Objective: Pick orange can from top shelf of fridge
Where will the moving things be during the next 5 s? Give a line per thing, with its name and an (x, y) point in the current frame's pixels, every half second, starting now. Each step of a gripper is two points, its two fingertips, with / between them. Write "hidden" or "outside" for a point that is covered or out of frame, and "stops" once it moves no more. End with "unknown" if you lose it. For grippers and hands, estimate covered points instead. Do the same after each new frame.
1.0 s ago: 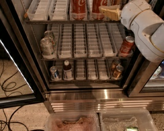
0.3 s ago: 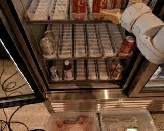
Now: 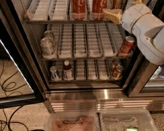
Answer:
orange can: (118, 7) (118, 7) (118, 7) (118, 7) (118, 7) (118, 7) (119, 6) (119, 6) (120, 1) hidden (127, 0)
robot gripper: (103, 10)/(132, 1) (104, 9)/(133, 0) (107, 5)/(133, 0) (107, 3)/(133, 0) (107, 2)/(132, 0) (107, 0)/(130, 0) (109, 0)/(127, 0) (110, 0)/(125, 0) outside outside outside

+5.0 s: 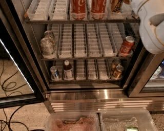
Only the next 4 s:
orange can: (127, 0) (116, 0) (112, 0) (111, 1) (106, 3) (103, 14) (99, 25) (96, 35) (92, 45)
orange can: (117, 4) (119, 7) (119, 8) (119, 8) (119, 8) hidden hidden hidden (119, 8)
robot gripper: outside outside outside outside (94, 0)/(106, 0) (89, 14)/(107, 1) (85, 26)/(103, 7) (82, 37)/(99, 17) (78, 48)/(94, 26)

